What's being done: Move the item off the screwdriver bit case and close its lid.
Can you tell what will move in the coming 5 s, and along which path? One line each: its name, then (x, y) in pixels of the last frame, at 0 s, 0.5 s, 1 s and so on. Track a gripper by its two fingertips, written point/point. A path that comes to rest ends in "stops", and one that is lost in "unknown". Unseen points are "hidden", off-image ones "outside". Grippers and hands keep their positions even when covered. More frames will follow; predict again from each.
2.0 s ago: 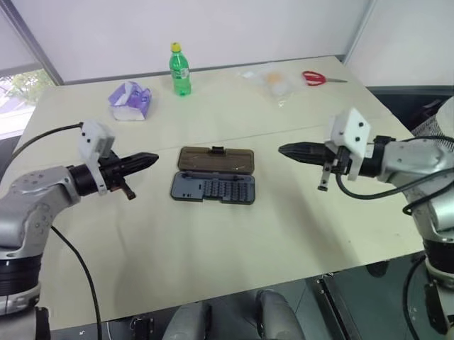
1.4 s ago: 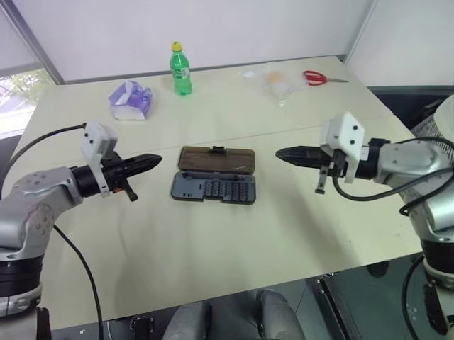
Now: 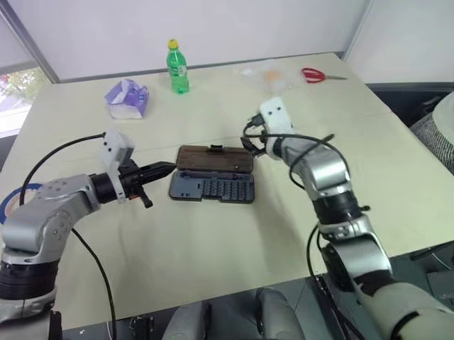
screwdriver bit case with translucent brown lid: (213, 174) (208, 174) (222, 192) (223, 196) (230, 205) (234, 208) (237, 207) (236, 210) (236, 213) (236, 216) (236, 217)
right gripper: (240, 138)/(250, 147) (242, 153)/(248, 160) (236, 162)/(240, 165) (238, 169)/(241, 171) (247, 173)/(249, 176) (252, 175)/(254, 177) (257, 176)/(259, 179) (258, 180)/(260, 182) (259, 183)/(261, 186) (261, 186)/(263, 189) (256, 189)/(259, 198)

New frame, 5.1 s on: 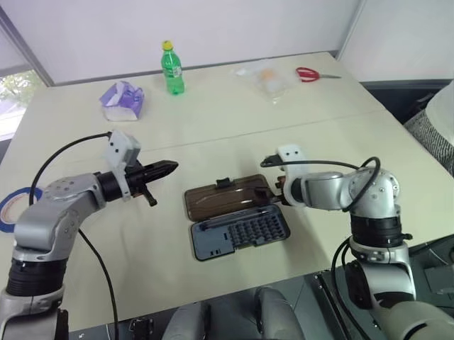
left gripper: (179, 163)/(177, 165) (194, 199)/(193, 202) (211, 235)/(209, 237) (214, 235)/(212, 237) (214, 235)/(212, 237) (212, 233)/(210, 235) (211, 230)/(209, 232) (210, 229)/(208, 231) (207, 226)/(206, 228) (200, 213)/(199, 215) (197, 198)/(196, 200)
right gripper: (254, 190)/(258, 200) (247, 178)/(255, 190) (240, 169)/(250, 181) (240, 149)/(242, 180) (243, 159)/(240, 185) (240, 174)/(242, 183) (239, 178)/(243, 184) (237, 179)/(241, 186) (236, 182)/(239, 188) (233, 187)/(236, 190) (231, 188)/(234, 192)

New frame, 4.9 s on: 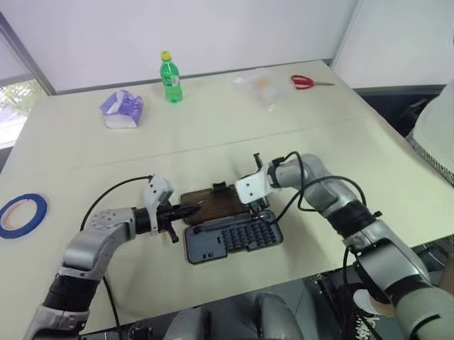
screwdriver bit case with translucent brown lid: (231, 222) (231, 226) (232, 220) (232, 220) (234, 218) (237, 227) (240, 234) stops
left gripper: (201, 206)/(199, 208) (183, 166)/(182, 169) (190, 188)/(189, 191) (198, 193)/(196, 195) (203, 192)/(201, 194) (208, 207)/(206, 209) (208, 236)/(206, 238) (216, 219)/(214, 221) (223, 191)/(221, 193) (231, 201)/(230, 203) (240, 211)/(238, 213)
right gripper: (231, 188)/(234, 192) (230, 187)/(233, 191) (232, 180)/(234, 183) (232, 178)/(235, 181) (265, 138)/(268, 151) (268, 134)/(271, 146) (264, 142)/(269, 151) (252, 162)/(256, 165) (248, 174)/(249, 176) (243, 212)/(245, 215) (239, 250)/(240, 253)

